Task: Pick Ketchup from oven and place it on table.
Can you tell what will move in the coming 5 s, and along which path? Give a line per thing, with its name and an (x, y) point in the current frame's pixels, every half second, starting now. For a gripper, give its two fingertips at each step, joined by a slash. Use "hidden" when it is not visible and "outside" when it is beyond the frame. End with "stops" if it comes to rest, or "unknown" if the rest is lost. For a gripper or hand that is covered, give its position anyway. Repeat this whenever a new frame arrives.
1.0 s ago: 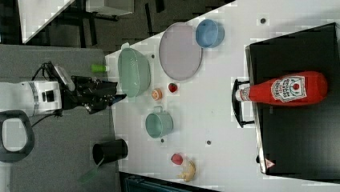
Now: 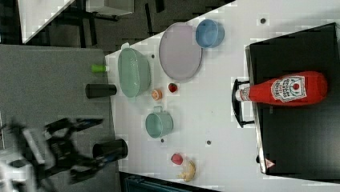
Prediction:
red plush ketchup bottle: (286, 89) (286, 89) (286, 89) (286, 90) (286, 90) (283, 91) (279, 92) (255, 94) (191, 90) (152, 91) (134, 97)
black two-finger gripper: (103, 121)/(121, 153) (164, 104)/(178, 140) (225, 87)/(235, 126) (259, 82)/(267, 121) (281, 79)/(286, 117) (279, 78)/(283, 113) (276, 77)/(280, 109) (252, 77)/(259, 109) (187, 73)/(202, 104) (146, 77)/(164, 102) (129, 86)/(145, 100)

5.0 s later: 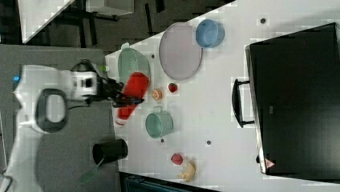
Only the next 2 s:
red plush ketchup bottle: (132, 97) (167, 104) (187, 108) (207, 112) (217, 114)
black two-finger gripper: (127, 86)/(143, 100) (156, 91)/(171, 106) (165, 92)/(179, 108) (174, 92)/(186, 110) (179, 92)/(190, 110)

